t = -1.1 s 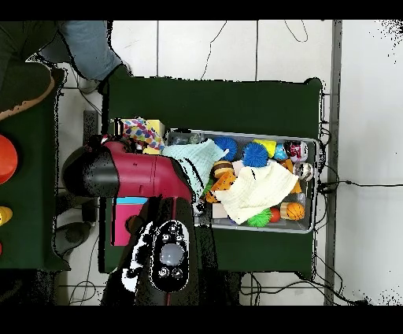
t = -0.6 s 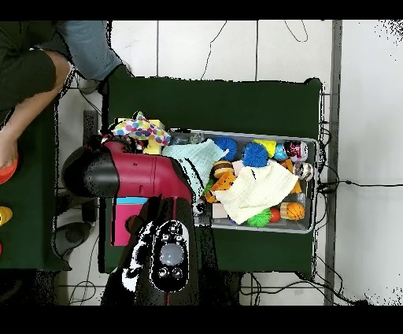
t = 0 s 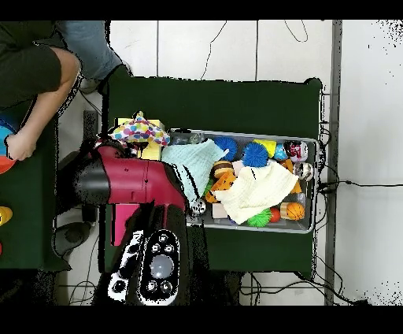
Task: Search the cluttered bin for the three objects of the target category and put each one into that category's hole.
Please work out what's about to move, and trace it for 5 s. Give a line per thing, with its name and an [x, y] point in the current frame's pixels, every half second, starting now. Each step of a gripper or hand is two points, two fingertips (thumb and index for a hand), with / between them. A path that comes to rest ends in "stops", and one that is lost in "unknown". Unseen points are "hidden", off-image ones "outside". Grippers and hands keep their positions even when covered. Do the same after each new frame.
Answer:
orange bowl: [4, 153] [4, 141] [4, 138] hidden hidden [3, 132] stops
blue bowl: [4, 139] [6, 123] [6, 120] [5, 128] [4, 133] [5, 149] [9, 154] [8, 154] [8, 153] hidden hidden
human hand: [8, 144]/[11, 158] [9, 128]/[11, 142] [6, 123]/[10, 138] [2, 135]/[5, 150] [1, 139]/[5, 153] [8, 156]/[12, 166] [16, 158]/[22, 166] [14, 157]/[20, 166] [13, 156]/[19, 164] outside outside
gripper: [119, 141]/[133, 143] [117, 150]/[132, 153] [125, 153]/[140, 156] [141, 152]/[141, 152] [144, 154]/[144, 154] [146, 154]/[146, 154] [152, 150]/[152, 150] [152, 152]/[152, 152] [146, 156]/[146, 156] [144, 156]/[144, 156] [148, 152]/[148, 152]

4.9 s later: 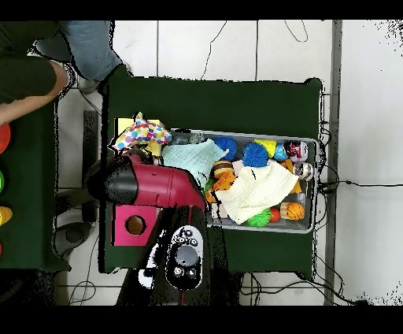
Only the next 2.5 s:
gripper: [146, 154]/[146, 154] [150, 152]/[150, 152] [148, 150]/[148, 150] [139, 150]/[139, 150] [132, 154]/[132, 154] [134, 157]/[134, 157]

